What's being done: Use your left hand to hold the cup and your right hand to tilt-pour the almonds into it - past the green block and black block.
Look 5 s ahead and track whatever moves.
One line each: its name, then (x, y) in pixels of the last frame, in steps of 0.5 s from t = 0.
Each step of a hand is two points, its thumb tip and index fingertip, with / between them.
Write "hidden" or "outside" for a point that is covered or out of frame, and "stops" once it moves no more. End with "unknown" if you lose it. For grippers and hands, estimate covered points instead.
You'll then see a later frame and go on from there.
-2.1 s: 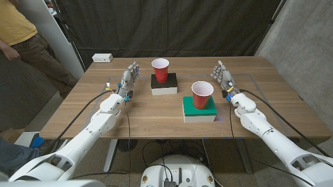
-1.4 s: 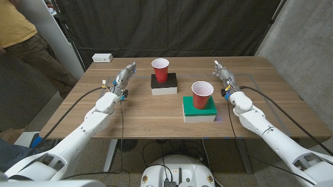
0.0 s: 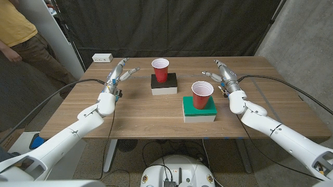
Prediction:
left robot hand: (139, 68)/(129, 58) (142, 71)/(131, 61) (145, 72)/(136, 62) (151, 74)/(144, 64) (156, 76)/(151, 65) (160, 77)/(154, 66) (162, 76)/(156, 66) (164, 75)/(158, 66) (164, 74)/(158, 66) (163, 73)/(157, 65) (161, 70)/(154, 63)

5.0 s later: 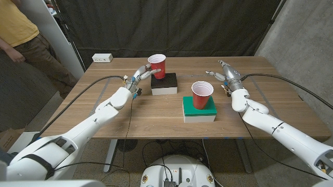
red plastic cup: (158, 66) (157, 64) (156, 63) (155, 61) (154, 59) stops
left robot hand: (161, 70)/(154, 63) (160, 68)/(153, 62) (159, 67)/(152, 61) (158, 66)/(151, 60) (158, 64)/(150, 59) stops
right robot hand: (206, 72)/(219, 61) (207, 74)/(219, 63) (209, 77)/(221, 66) (211, 81)/(222, 68) (214, 85)/(225, 71) (214, 90)/(226, 75) (213, 96)/(225, 79) (212, 101)/(223, 83) (209, 104)/(221, 86) (206, 105)/(217, 87) (203, 105)/(213, 87)

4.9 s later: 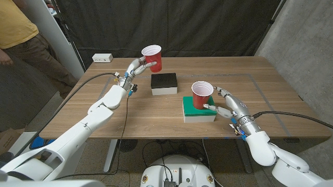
red plastic cup: (202, 95) (202, 95) (202, 95) (202, 95) (202, 95) (201, 96) (200, 97) (202, 93) (205, 89) (206, 86) (206, 82)
right robot hand: (203, 105)/(213, 87) (200, 105)/(211, 88) (198, 104)/(209, 90) (196, 104)/(209, 91) (195, 103)/(209, 92) (195, 104)/(208, 93) (194, 104)/(208, 94) (196, 101)/(210, 91) (198, 96)/(212, 88) (199, 93)/(213, 84) (199, 89)/(213, 81)

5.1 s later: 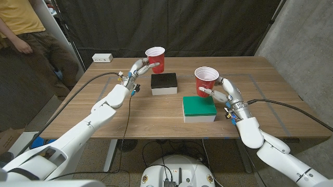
red plastic cup: (156, 59) (157, 60) (158, 60) (159, 60) (159, 60) (159, 60) (160, 61) (163, 63) (166, 64) (169, 65) (171, 65)
red plastic cup: (206, 81) (204, 77) (203, 73) (202, 69) (202, 66) (200, 63) (198, 61) (194, 61) (191, 60) (189, 58) (189, 57)
left robot hand: (160, 63)/(152, 59) (161, 64)/(153, 59) (161, 64)/(154, 59) (162, 64)/(155, 59) (162, 64)/(155, 59) (162, 64)/(155, 59) (163, 65)/(156, 60) (166, 66)/(159, 61) (168, 68)/(162, 63) (170, 69)/(164, 63) (173, 69)/(166, 63)
right robot hand: (199, 88)/(213, 80) (198, 84)/(211, 76) (197, 79)/(210, 71) (197, 75)/(209, 67) (196, 70)/(208, 62) (195, 67)/(207, 59) (193, 66)/(204, 58) (190, 65)/(200, 57) (187, 64)/(197, 56) (186, 63)/(196, 54) (186, 62)/(195, 51)

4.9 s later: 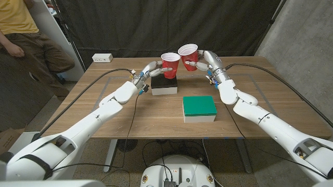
red plastic cup: (189, 57) (190, 55) (190, 52) (189, 50) (188, 49) (186, 49) (184, 49) (182, 48) (181, 46) (180, 44) (178, 43)
right robot hand: (186, 62)/(195, 52) (186, 60)/(196, 49) (187, 60)/(196, 47) (188, 59)/(194, 45) (187, 58)/(191, 44) (187, 57)/(187, 42) (187, 56)/(184, 41) (187, 53)/(182, 39) (186, 51)/(180, 38) (186, 49)/(178, 37) (185, 46)/(176, 35)

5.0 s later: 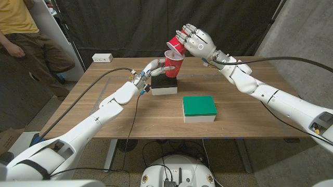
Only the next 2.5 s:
red plastic cup: (178, 43) (178, 42) (177, 40) (176, 37) (176, 35) (176, 33)
right robot hand: (185, 46)/(176, 35) (184, 45)/(174, 35) (184, 43)/(174, 33) (183, 41)/(173, 31) (183, 38)/(173, 28) (183, 37)/(173, 26)

